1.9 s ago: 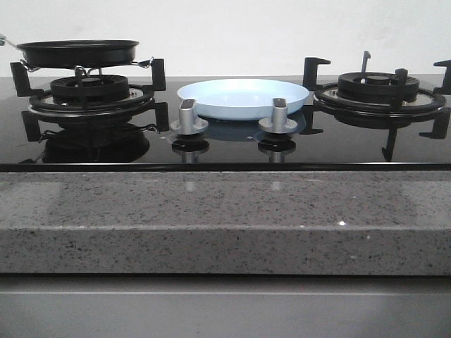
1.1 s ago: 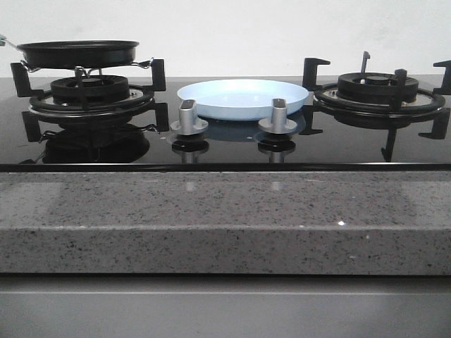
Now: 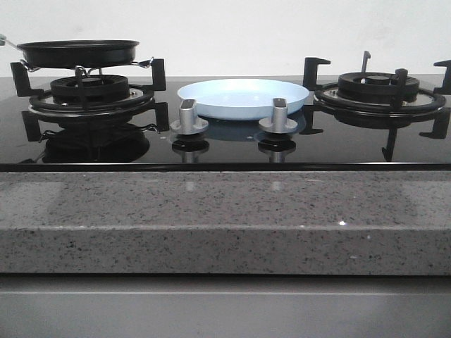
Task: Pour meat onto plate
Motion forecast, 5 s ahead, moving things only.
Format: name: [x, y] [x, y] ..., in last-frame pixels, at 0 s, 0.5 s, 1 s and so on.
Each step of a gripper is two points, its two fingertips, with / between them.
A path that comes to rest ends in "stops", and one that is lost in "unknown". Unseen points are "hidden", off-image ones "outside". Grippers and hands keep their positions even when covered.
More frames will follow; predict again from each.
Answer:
light blue plate: [243, 99] [243, 99] [243, 99] [243, 99] [243, 99] [243, 99] [243, 99] [241, 98] [239, 99] [244, 70] [241, 50]
robot's right gripper: outside outside outside outside outside outside [291, 53]/[315, 56] [287, 85]/[311, 88] [295, 91]/[298, 91] [302, 46]/[304, 46] [308, 18]/[310, 18]

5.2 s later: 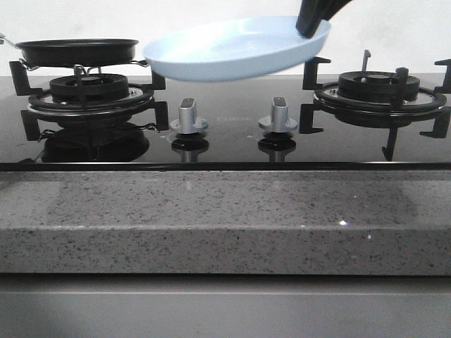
light blue plate: [237, 49] [241, 61] [244, 68] [244, 68] [244, 68] [244, 68] [243, 69] stops
black frying pan: [77, 54] [77, 54] [77, 54] [77, 54] [77, 54] [77, 54] [77, 54] [77, 54] [79, 49] [113, 34] [154, 15]
robot's right gripper: [310, 28]/[312, 29] [324, 46]/[326, 47] stops

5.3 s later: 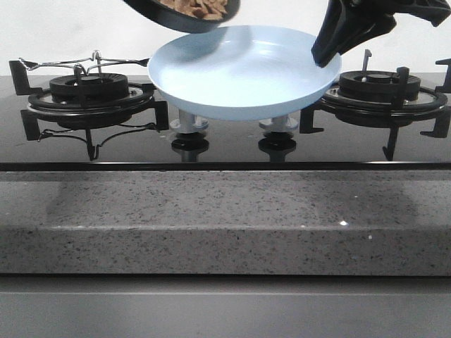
black frying pan: [179, 4] [202, 5] [221, 6] hidden hidden [82, 50] [79, 52] stops
brown meat pieces: [196, 5] [216, 43] [233, 75] [236, 82] [239, 87] stops
robot's left gripper: outside outside outside outside outside outside outside [5, 43]/[12, 1] [5, 48]/[18, 11] outside outside

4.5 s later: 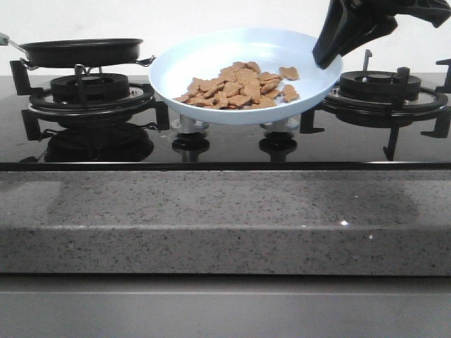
light blue plate: [245, 76] [245, 76] [245, 76] [245, 76] [236, 64] [231, 67] [232, 89] [232, 102] stops
brown meat pieces: [239, 88] [239, 88] [239, 88] [239, 88] [231, 72] [228, 72] [230, 93] [231, 105] stops
robot's right gripper: [324, 50]/[327, 51] [324, 50]/[327, 51] [324, 50]/[327, 51] [324, 50]/[327, 51] [311, 4]/[313, 5] [290, 74]/[292, 75] [283, 77]/[303, 85] [297, 21]/[306, 25] [328, 2]/[328, 3] outside outside

